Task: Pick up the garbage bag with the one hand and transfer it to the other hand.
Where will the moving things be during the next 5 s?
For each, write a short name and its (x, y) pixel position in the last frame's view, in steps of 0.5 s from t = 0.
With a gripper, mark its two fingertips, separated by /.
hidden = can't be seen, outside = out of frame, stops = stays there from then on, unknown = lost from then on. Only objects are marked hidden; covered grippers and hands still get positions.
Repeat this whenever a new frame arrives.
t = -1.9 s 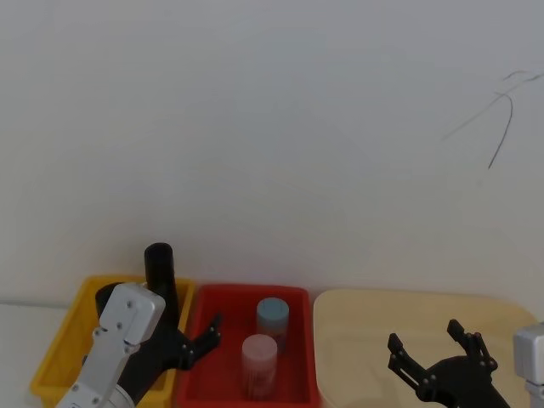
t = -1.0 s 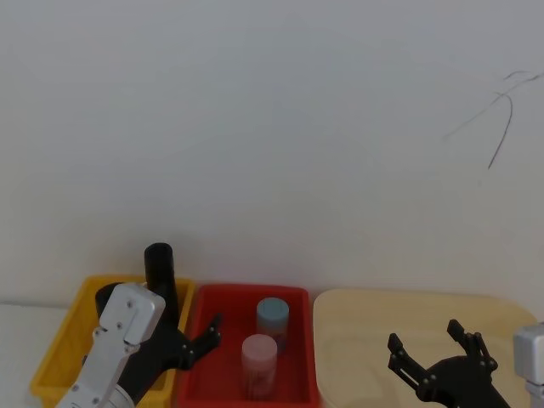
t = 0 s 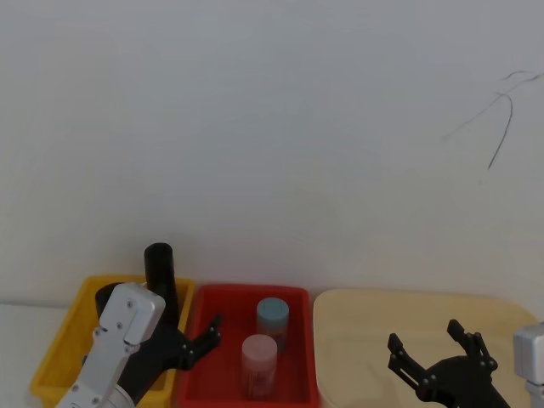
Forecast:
robot's left gripper: (166, 288)/(218, 318) (166, 288)/(218, 318) (169, 290)/(220, 321) (157, 309)/(205, 343) (123, 316)/(173, 349) (98, 313)/(148, 343) (78, 314)/(128, 343) (78, 305)/(126, 333) (79, 294)/(126, 322) (91, 292)/(136, 320) (109, 295)/(150, 323)

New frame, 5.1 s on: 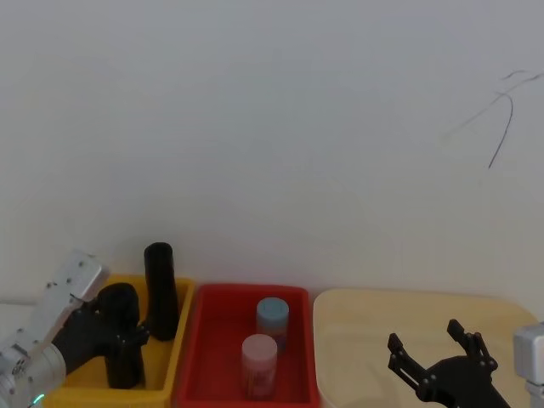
black garbage bag roll with red label: (122, 336) (124, 337) (130, 335) (158, 303) (198, 244) (233, 210) (255, 210) (269, 210) stops
robot's left gripper: (112, 297)/(150, 322) (124, 304)/(145, 318) (128, 305)/(145, 317) (158, 276)/(174, 289) (198, 202)/(214, 217) (240, 170)/(256, 185) (265, 171)/(280, 187) (272, 171)/(287, 187) stops
robot's right gripper: (391, 337)/(448, 322) (391, 337)/(448, 322) (391, 337)/(448, 322) (391, 337)/(448, 322) (391, 337)/(448, 322) (391, 337)/(448, 322) (391, 331)/(448, 315) (377, 317)/(429, 291) (340, 306)/(385, 270) (311, 283)/(352, 241) (276, 271)/(316, 226)

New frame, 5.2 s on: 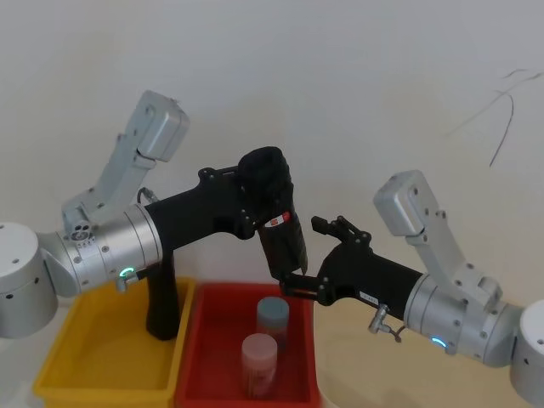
black garbage bag roll with red label: (273, 210) (273, 210) (273, 210) (271, 212) (267, 215) (269, 215) (278, 214) (297, 212) (334, 222) (385, 245) (433, 279)
robot's left gripper: (274, 172)/(290, 188) (274, 172)/(290, 188) (274, 172)/(290, 188) (274, 172)/(290, 188) (274, 172)/(290, 188) (273, 170)/(291, 189) (265, 162)/(300, 198) (264, 163)/(302, 205) (246, 162)/(284, 204) (209, 144)/(251, 185) (165, 123)/(213, 162)
robot's right gripper: (270, 267)/(311, 222) (260, 252)/(301, 211) (245, 253)/(285, 214) (239, 255)/(272, 223) (242, 251)/(263, 230) (242, 252)/(263, 231) (250, 248)/(271, 228) (267, 243)/(289, 226) (304, 252)/(326, 237) (357, 271)/(381, 259) (411, 299)/(437, 290)

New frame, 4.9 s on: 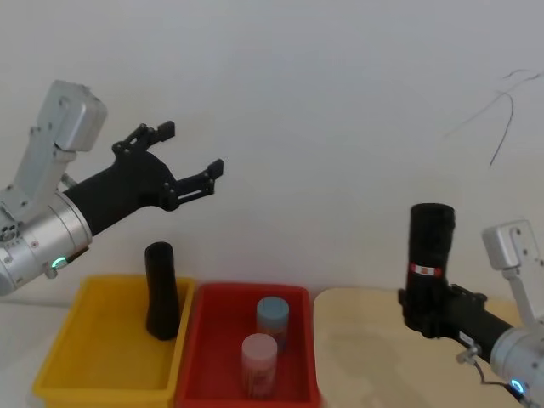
black garbage bag roll with red label: (428, 268) (446, 319) (434, 349) (434, 369) stops
robot's left gripper: (174, 126)/(221, 165) (151, 119)/(200, 158) (146, 122)/(196, 160) (140, 168)/(188, 201) (110, 218)/(159, 246) (97, 234)/(147, 261) (97, 239)/(146, 266) (120, 247)/(166, 277) (130, 254)/(174, 284) stops
robot's right gripper: (402, 294)/(428, 284) (429, 315)/(465, 304) (433, 325)/(483, 310) (436, 327)/(486, 313) (437, 328)/(487, 313) (437, 328)/(487, 313) (437, 328)/(487, 313) (437, 328)/(487, 313) (432, 328)/(481, 312) (397, 328)/(442, 305) (354, 331)/(392, 301)

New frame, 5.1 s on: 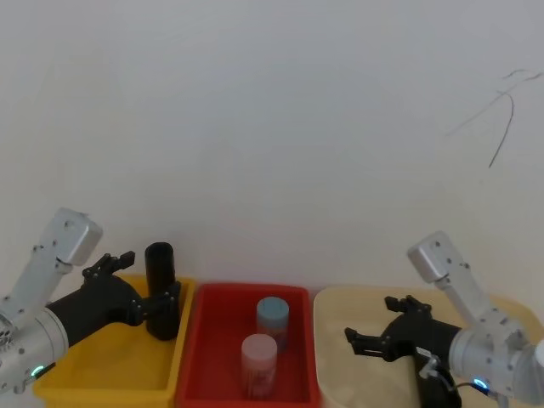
robot's right gripper: (346, 333)/(383, 301) (322, 340)/(355, 305) (312, 344)/(342, 308) (302, 349)/(329, 312) (294, 349)/(320, 312) (291, 346)/(317, 309) (289, 342)/(315, 305) (279, 332)/(305, 295) (253, 357)/(277, 318) (240, 368)/(262, 327) (243, 367)/(265, 326)

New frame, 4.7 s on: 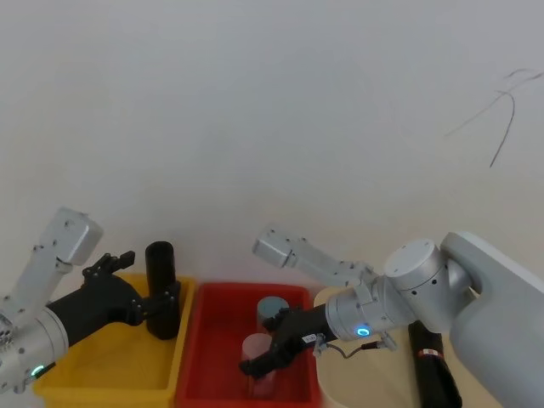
pink-lidded toothpick jar: (259, 366) (259, 366) (259, 366) (259, 366) (259, 366) (258, 367) (257, 367) (260, 362) (276, 340) (300, 309) (314, 290)
robot's right gripper: (240, 368)/(262, 327) (246, 369)/(267, 327) (248, 375)/(269, 333) (248, 378)/(268, 337) (246, 380)/(266, 339) (248, 376)/(263, 344) (248, 374)/(262, 347) (250, 371)/(264, 344) (259, 349)/(273, 322) (279, 315)/(296, 289) (327, 285)/(348, 263)

